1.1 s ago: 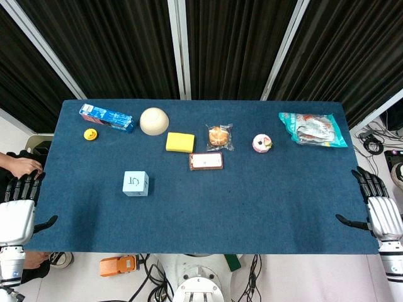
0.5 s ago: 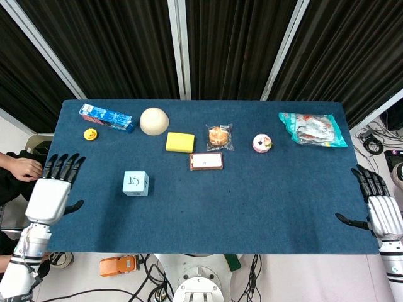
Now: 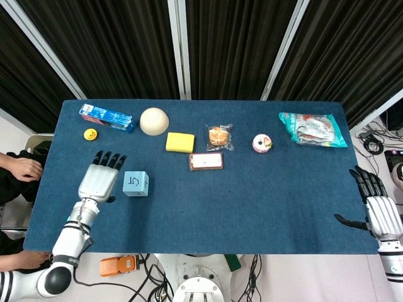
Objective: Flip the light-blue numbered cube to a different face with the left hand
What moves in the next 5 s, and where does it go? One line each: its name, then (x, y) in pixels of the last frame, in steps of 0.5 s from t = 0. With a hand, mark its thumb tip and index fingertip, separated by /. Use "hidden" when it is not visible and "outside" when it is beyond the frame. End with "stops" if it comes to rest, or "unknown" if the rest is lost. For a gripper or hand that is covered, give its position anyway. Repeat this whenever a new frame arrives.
light-blue numbered cube: (136, 184) (136, 184) (140, 180) (151, 175) (158, 175) (152, 176) (149, 176) (149, 176) (149, 176) (154, 174) (161, 171)
left robot hand: (115, 198)/(126, 155) (142, 195)/(150, 157) (142, 192)/(148, 159) (152, 187)/(154, 158) (160, 186)/(159, 160) (148, 188)/(149, 154) (142, 190)/(146, 150) (148, 190)/(151, 151) (154, 187)/(153, 155) (158, 185)/(156, 158) (164, 183)/(164, 157)

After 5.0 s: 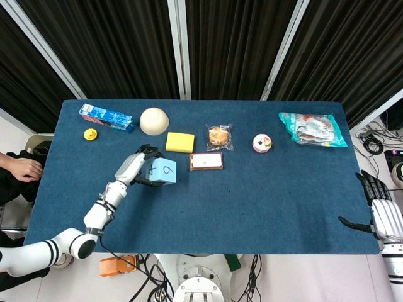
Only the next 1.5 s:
light-blue numbered cube: (161, 171) (162, 179) (152, 179) (151, 179)
left robot hand: (164, 183)/(164, 157) (164, 190)/(164, 164) (150, 191)/(155, 151) (96, 194)/(92, 151)

